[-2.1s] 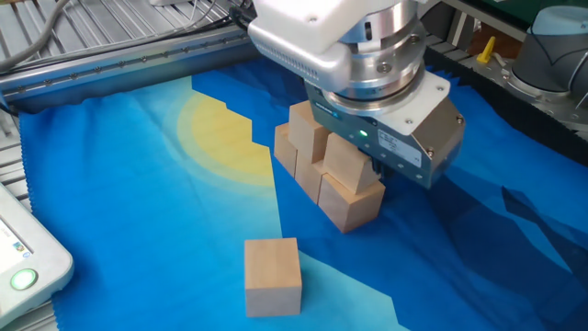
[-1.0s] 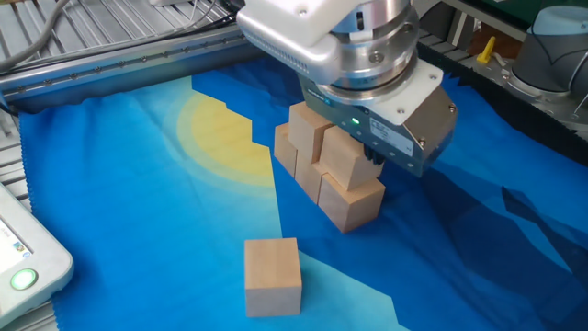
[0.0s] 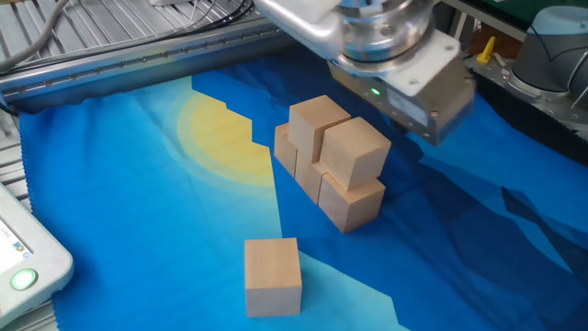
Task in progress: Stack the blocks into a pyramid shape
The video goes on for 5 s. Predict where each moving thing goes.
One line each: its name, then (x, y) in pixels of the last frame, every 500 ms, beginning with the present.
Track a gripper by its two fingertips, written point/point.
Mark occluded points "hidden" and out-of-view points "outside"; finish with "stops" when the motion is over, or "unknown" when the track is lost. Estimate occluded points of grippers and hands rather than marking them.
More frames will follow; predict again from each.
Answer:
gripper: (409, 121)/(405, 118) (382, 116)/(378, 113) (374, 112)/(370, 109) (375, 108)/(371, 105) (389, 103)/(384, 101) (397, 116)/(393, 114) (396, 125)/(392, 122) (396, 128)/(391, 125) (391, 124)/(386, 122) (386, 125)/(382, 123) (383, 128)/(379, 125)

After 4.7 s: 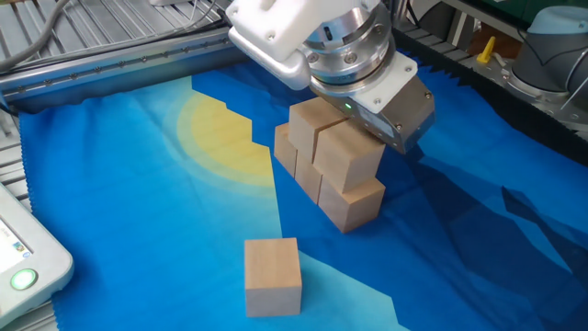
gripper: (384, 127)/(380, 124) (383, 129)/(379, 126) (404, 120)/(400, 117) (414, 144)/(409, 141) (393, 163)/(389, 160) (378, 164)/(374, 161) (376, 162)/(372, 158) stops

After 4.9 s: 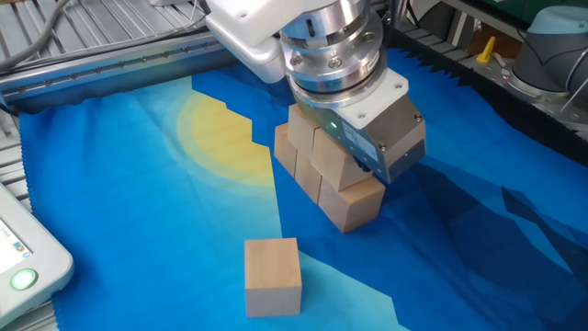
gripper: (373, 159)/(369, 156) (375, 162)/(371, 159) (383, 164)/(379, 161) (390, 155)/(386, 152) (332, 172)/(328, 168) (227, 188)/(223, 183) (169, 195)/(165, 190) (188, 201)/(185, 195) (220, 201)/(217, 196) (168, 210)/(165, 205) (145, 216)/(142, 211)

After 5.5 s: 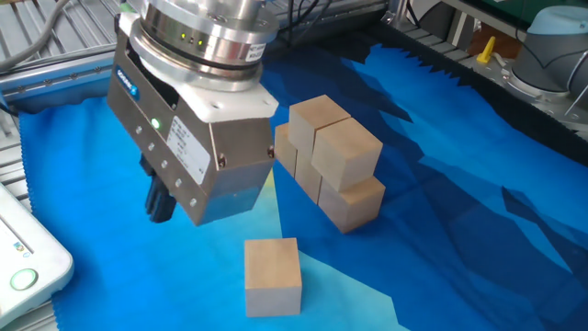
wooden cube: (273, 277) (273, 277) (273, 277) (273, 277) (273, 277) (273, 277) (273, 277) (273, 277) (277, 276) (309, 272) (309, 272)
gripper: (153, 213)/(150, 207) (201, 193)/(197, 188) (222, 196)/(219, 191) (250, 202)/(246, 198) (238, 224)/(234, 219) (221, 241)/(217, 237) (227, 252)/(222, 248) (224, 256)/(219, 252) (238, 264)/(232, 260) (287, 248)/(282, 246) (314, 238)/(308, 235)

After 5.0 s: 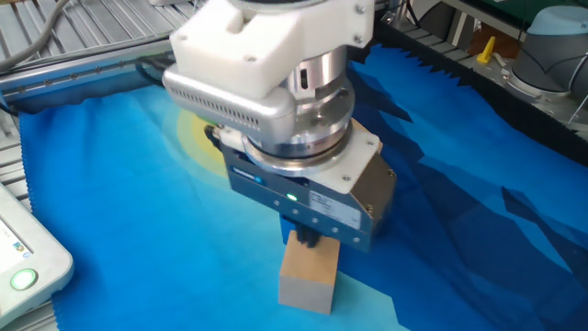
wooden cube: (309, 272) (309, 272) (309, 272) (332, 270) (346, 268) (346, 268) (346, 268) (346, 268) (346, 268) (346, 268) (354, 274)
gripper: (317, 240)/(312, 237) (274, 240)/(269, 237) (259, 260)/(253, 257) (304, 262)/(299, 259) (347, 238)/(342, 235) (311, 226)/(305, 223) (278, 220)/(273, 216) (284, 214)/(279, 210) (303, 211)/(298, 207) (304, 216)/(300, 213) (318, 228)/(313, 225)

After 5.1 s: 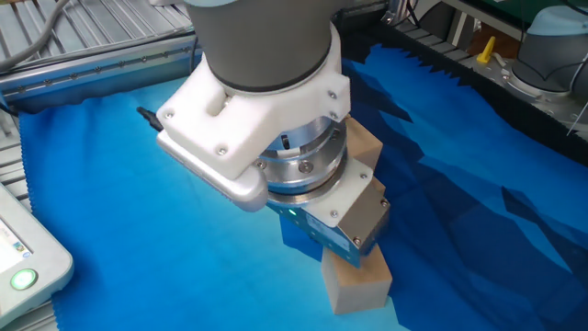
wooden cube: (356, 275) (360, 278) (367, 282) (371, 285) (372, 282) stops
gripper: (321, 230)/(316, 227) (336, 239)/(331, 235) (353, 248)/(348, 245) (354, 249)/(349, 246) (334, 247)/(330, 243) (337, 254)/(332, 250) (349, 250)/(344, 246) (375, 255)/(370, 251) (351, 227)/(346, 224) (317, 210)/(313, 206) (319, 232)/(315, 229)

